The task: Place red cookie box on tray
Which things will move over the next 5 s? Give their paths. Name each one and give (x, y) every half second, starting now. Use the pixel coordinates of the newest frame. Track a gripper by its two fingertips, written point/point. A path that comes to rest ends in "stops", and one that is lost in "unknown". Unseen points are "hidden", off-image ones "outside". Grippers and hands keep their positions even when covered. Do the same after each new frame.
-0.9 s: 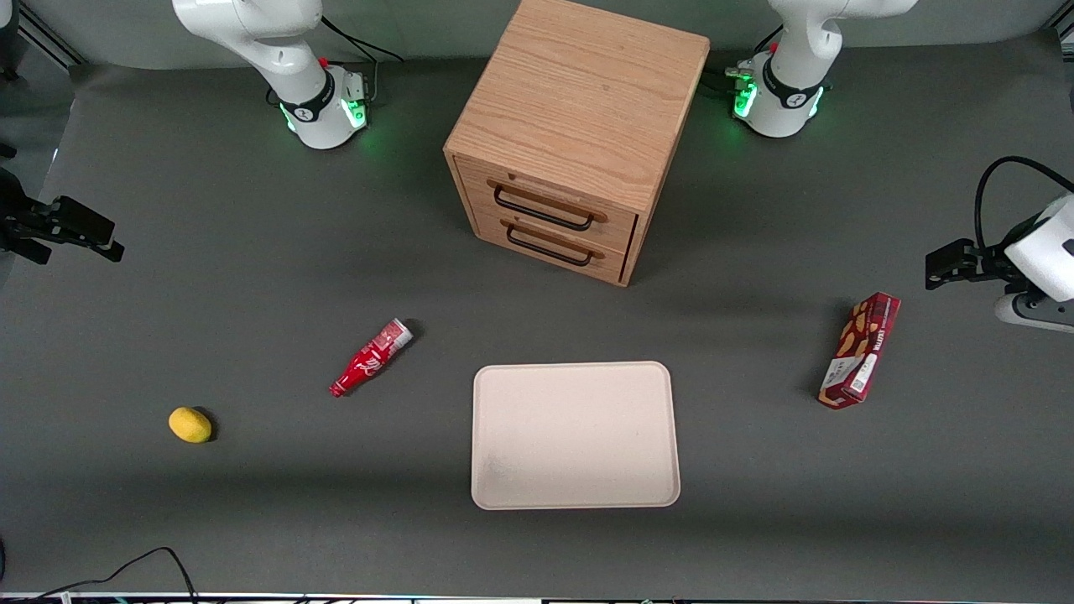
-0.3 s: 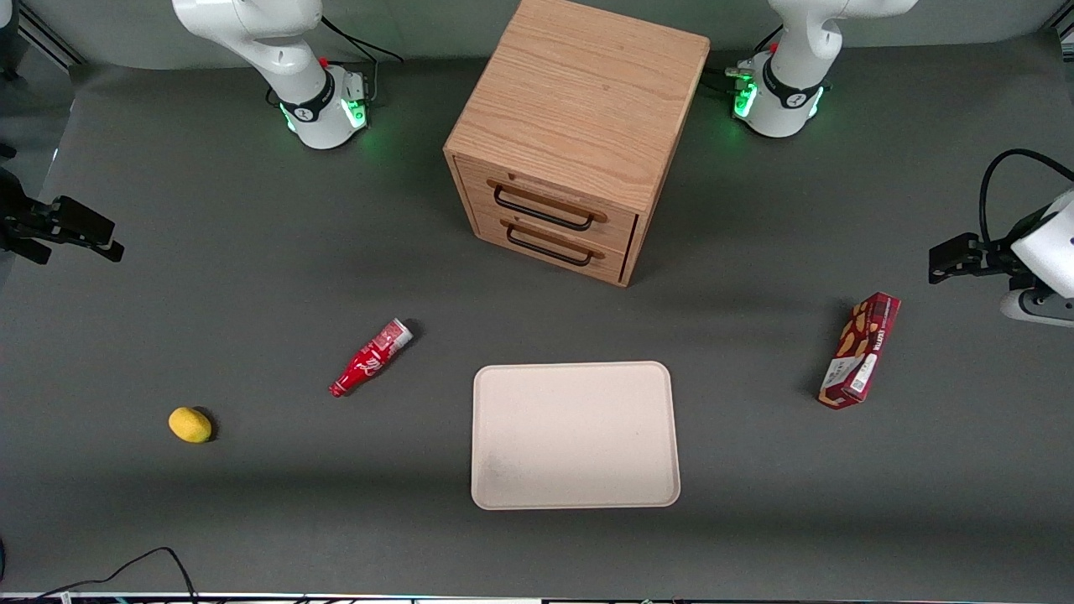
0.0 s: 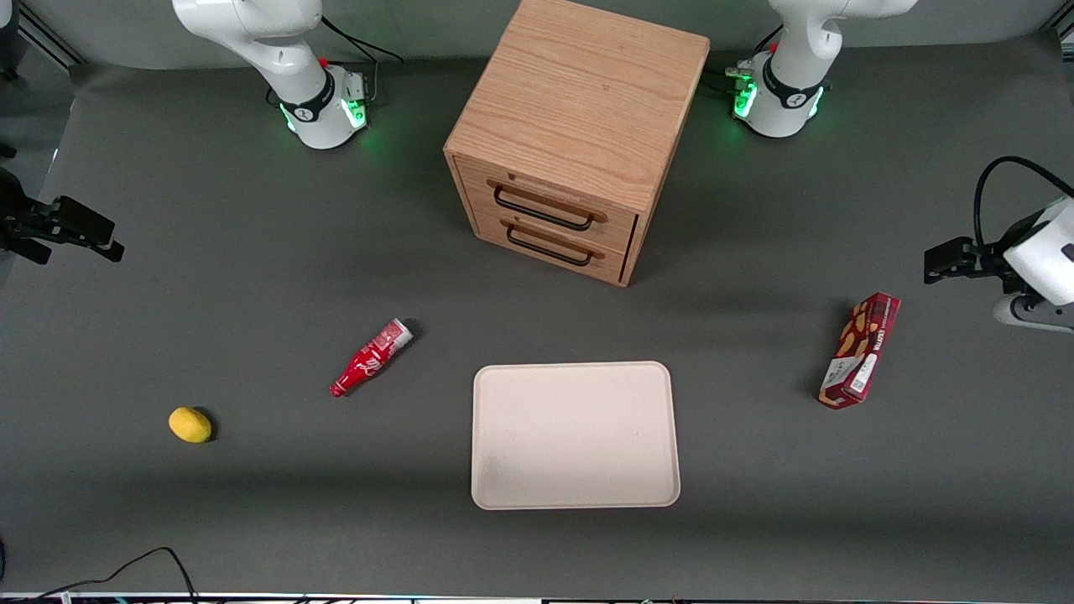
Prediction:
red cookie box: (859, 351) (859, 351) (859, 351) (859, 351) (859, 351) (858, 351) (857, 351) (864, 350) (908, 320) (910, 298) (796, 328)
gripper: (927, 278)/(1001, 287) (897, 294)/(962, 303) (869, 324)/(926, 337) (851, 344)/(902, 360) (842, 348)/(890, 364) (848, 355)/(869, 363) (859, 360)/(862, 361) (861, 362)/(864, 363) (909, 333)/(913, 334) (937, 304)/(941, 305) (832, 327)/(836, 328)

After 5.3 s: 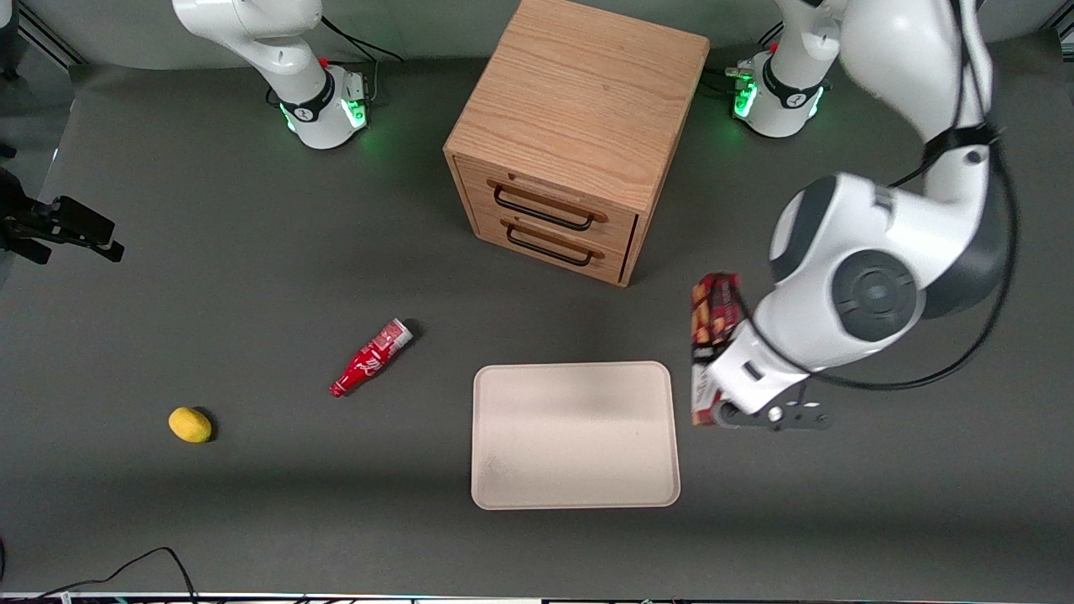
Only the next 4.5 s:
red cookie box: (717, 349) (686, 381) (655, 413) (644, 429) stops
gripper: (722, 364)/(726, 365) (658, 430)/(661, 430) (645, 441)/(648, 441) (645, 443)/(649, 443) (631, 447)/(665, 448) (625, 444)/(675, 446) (669, 388)/(726, 396) (776, 342)/(844, 352) (888, 279)/(955, 288) (935, 238)/(1006, 245)

